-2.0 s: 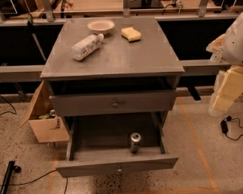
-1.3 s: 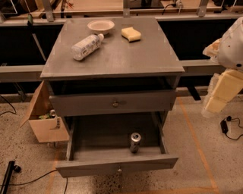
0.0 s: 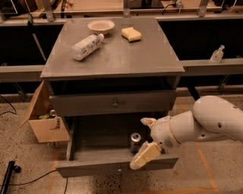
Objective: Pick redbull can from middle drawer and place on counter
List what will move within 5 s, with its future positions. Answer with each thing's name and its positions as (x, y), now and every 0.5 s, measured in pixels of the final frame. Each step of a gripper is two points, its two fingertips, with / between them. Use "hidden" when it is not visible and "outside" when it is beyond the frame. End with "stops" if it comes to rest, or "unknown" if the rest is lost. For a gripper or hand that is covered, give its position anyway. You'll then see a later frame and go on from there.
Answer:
white gripper with yellow fingers: (133, 166)/(142, 120) (133, 165)/(143, 120) (137, 159)/(150, 119) (138, 152)/(151, 116) (139, 149)/(151, 117) (140, 148)/(152, 119) (140, 147)/(152, 121) (135, 148)/(146, 123) (131, 147)/(140, 125) (131, 147)/(137, 133) (134, 143)/(139, 131)

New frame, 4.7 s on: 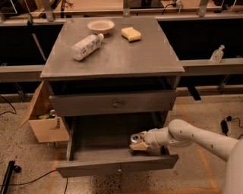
silver Red Bull can: (135, 144) (140, 139) (148, 123) (157, 103) (167, 82) (164, 73) (161, 64) (155, 48) (146, 37) (139, 38) (134, 42)
white gripper with yellow fingers: (131, 146)/(136, 135) (136, 141)/(141, 130) (144, 125)/(149, 112) (153, 104)/(158, 89) (162, 84)/(168, 66) (159, 74)/(166, 56) (157, 65)/(164, 47) (150, 47)/(157, 30) (142, 35)/(148, 20) (134, 36)/(140, 22) (129, 40)/(136, 27)

